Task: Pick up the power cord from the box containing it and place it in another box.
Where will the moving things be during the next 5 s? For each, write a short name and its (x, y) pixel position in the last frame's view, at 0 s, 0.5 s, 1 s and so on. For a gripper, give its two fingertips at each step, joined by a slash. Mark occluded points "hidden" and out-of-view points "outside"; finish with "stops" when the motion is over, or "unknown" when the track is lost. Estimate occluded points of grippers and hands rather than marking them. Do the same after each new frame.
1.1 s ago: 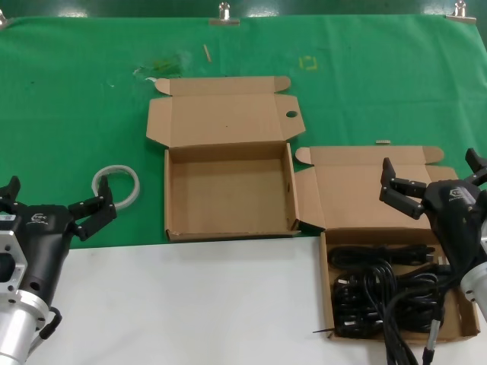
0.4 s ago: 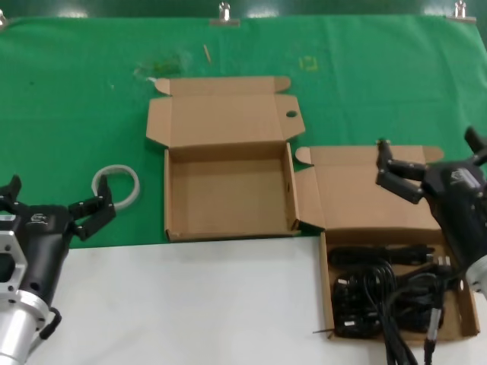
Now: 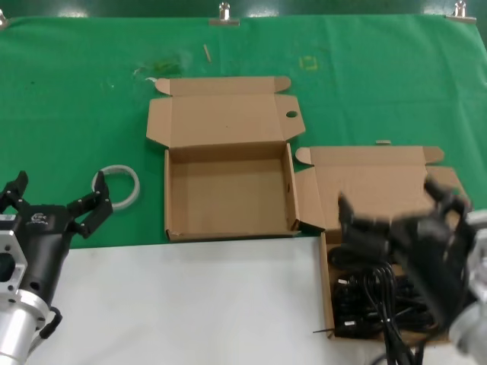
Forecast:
bundled black power cord: (389, 316) (389, 316) (389, 316) (389, 316) (398, 316) (415, 307) (427, 286) (433, 251) (404, 191) (315, 147) (256, 140)
robot's left gripper: (28, 176)/(103, 177) (43, 171)/(92, 172) (59, 168)/(79, 168) (65, 168)/(73, 168) stops
robot's right gripper: (341, 200)/(422, 185) (344, 298)/(423, 290) (338, 308)/(405, 301) (355, 307)/(401, 303) (378, 302)/(397, 301) (397, 289)/(410, 289) (409, 270)/(423, 270) (417, 232)/(431, 232) (394, 173)/(408, 171) (293, 128)/(306, 125) (235, 133)/(246, 129)

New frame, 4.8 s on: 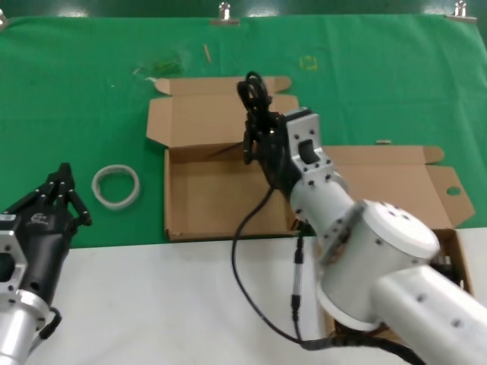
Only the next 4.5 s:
bundled black power cord: (264, 130) (245, 154) (238, 158) stops
robot's left gripper: (67, 167)/(71, 167) (67, 167)/(71, 167) (67, 167)/(71, 167) (67, 167)/(71, 167) (64, 168)/(74, 168) (52, 169)/(84, 169) (37, 173)/(96, 173) (26, 177)/(104, 178) stops
robot's right gripper: (247, 121)/(259, 117) (227, 153)/(239, 148) (229, 158)/(251, 148) (253, 110)/(308, 98) (272, 97)/(344, 87) (302, 92)/(383, 87) (333, 98)/(414, 95) (359, 115)/(440, 112) (380, 144)/(460, 138) (387, 158)/(467, 151)

